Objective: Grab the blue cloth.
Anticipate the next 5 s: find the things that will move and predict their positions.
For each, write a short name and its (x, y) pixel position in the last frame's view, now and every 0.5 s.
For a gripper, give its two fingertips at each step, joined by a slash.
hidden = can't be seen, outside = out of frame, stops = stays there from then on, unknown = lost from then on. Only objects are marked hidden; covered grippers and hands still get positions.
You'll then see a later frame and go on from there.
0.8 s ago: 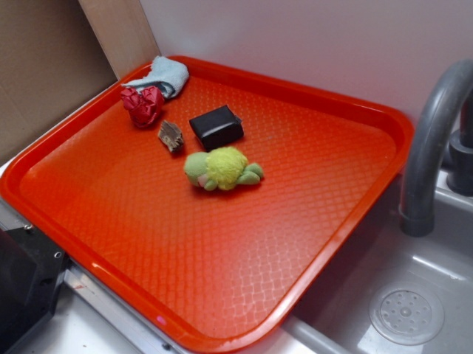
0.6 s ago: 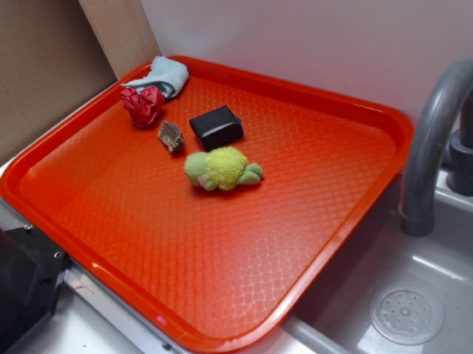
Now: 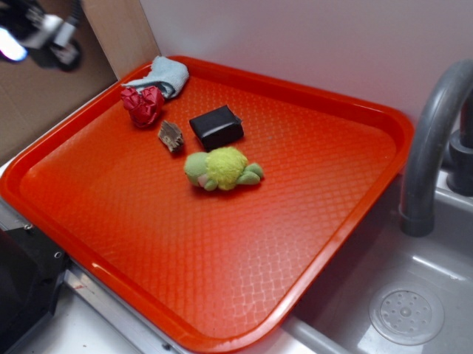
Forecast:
light blue cloth: (163, 77) (163, 77) (163, 77) (163, 77) (163, 77) (163, 77) (163, 78) (162, 79) (160, 82) (157, 84) (96, 72)
crumpled red paper: (143, 105) (143, 105) (143, 105) (143, 105) (143, 105) (143, 105) (143, 105) (143, 105) (143, 105) (142, 105) (116, 140)
robot's right gripper: (24, 52)/(70, 56) (78, 60)/(122, 55) (121, 74)/(164, 75) (123, 79)/(166, 81) (142, 71)/(183, 69) (144, 61)/(185, 57) (147, 72)/(188, 70) (152, 82)/(191, 83) (160, 82)/(182, 83) (163, 83)/(176, 84) (116, 58)/(128, 58)

